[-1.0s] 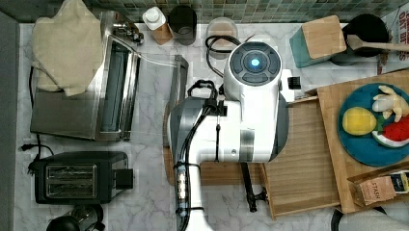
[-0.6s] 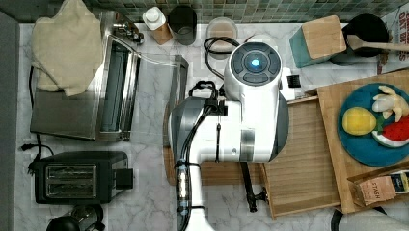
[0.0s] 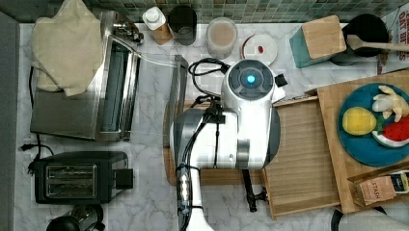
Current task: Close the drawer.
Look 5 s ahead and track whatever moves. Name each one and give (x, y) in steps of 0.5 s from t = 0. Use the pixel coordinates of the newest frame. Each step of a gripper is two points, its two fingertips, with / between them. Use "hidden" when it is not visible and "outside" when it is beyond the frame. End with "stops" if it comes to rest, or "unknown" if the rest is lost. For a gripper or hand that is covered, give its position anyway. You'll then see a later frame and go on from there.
wooden drawer with black handle: (295, 155) (295, 155) (295, 155) (295, 155) (295, 155) (300, 154) (304, 153) (309, 152) (330, 148) (348, 144) (351, 143)
gripper: (238, 116)/(232, 113) (230, 137)/(225, 135) (224, 146)/(219, 146) (226, 148)/(221, 149) (230, 158)/(225, 159) (232, 156)/(227, 156) (237, 160)/(233, 161) (249, 157)/(244, 158) (272, 153)/(268, 155) (298, 148)/(293, 149) (301, 145)/(296, 146)

